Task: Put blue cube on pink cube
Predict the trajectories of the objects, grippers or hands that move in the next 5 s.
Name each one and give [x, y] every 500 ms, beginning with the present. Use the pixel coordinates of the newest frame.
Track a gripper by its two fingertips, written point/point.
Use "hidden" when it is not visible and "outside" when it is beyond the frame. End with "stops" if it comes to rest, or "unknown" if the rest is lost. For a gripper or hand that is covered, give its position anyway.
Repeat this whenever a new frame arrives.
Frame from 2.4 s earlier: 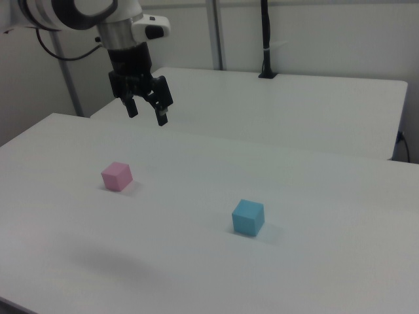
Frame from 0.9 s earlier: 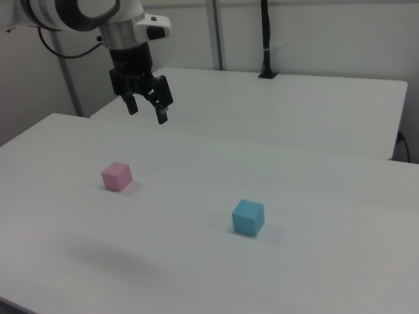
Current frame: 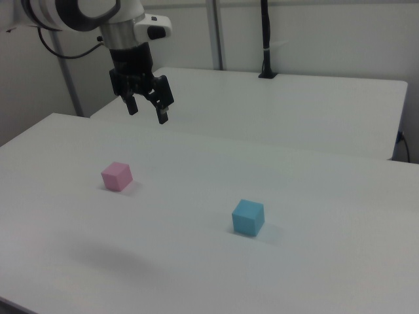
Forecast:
gripper: [164, 122]/[136, 114] [165, 121]/[135, 115] [165, 121]/[135, 116] [165, 122]/[135, 116] [170, 123]/[138, 118] [195, 119]/[162, 115] [230, 141]/[198, 136] [249, 178]/[219, 171] [256, 201]/[226, 194] [260, 214]/[231, 208] [261, 222]/[241, 217]

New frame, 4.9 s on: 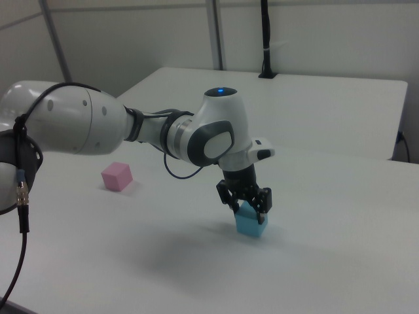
blue cube: [251, 219] [239, 199] [213, 174] [171, 144] [152, 142] [135, 142] [118, 142] [110, 145] [107, 151] [109, 158] [110, 159]
gripper: [262, 222]/[239, 217] [258, 214]/[239, 210] [223, 173]/[204, 169] [178, 145]/[159, 142] [156, 145]/[139, 141] [135, 147]/[120, 143] [122, 145]/[109, 139] [114, 145]/[101, 141] [112, 153]/[99, 149] [113, 160]/[101, 157] [118, 159]/[100, 155]

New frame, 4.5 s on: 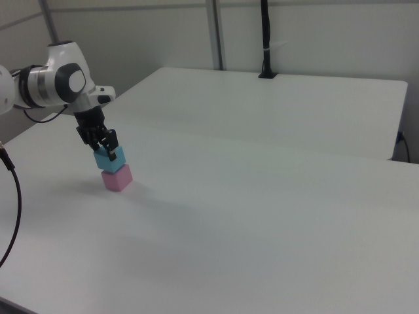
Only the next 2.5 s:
gripper: [113, 160]/[101, 157] [118, 159]/[100, 155] [120, 156]/[102, 153] [140, 133]/[123, 127] [147, 114]/[127, 108] [159, 119]/[134, 115]

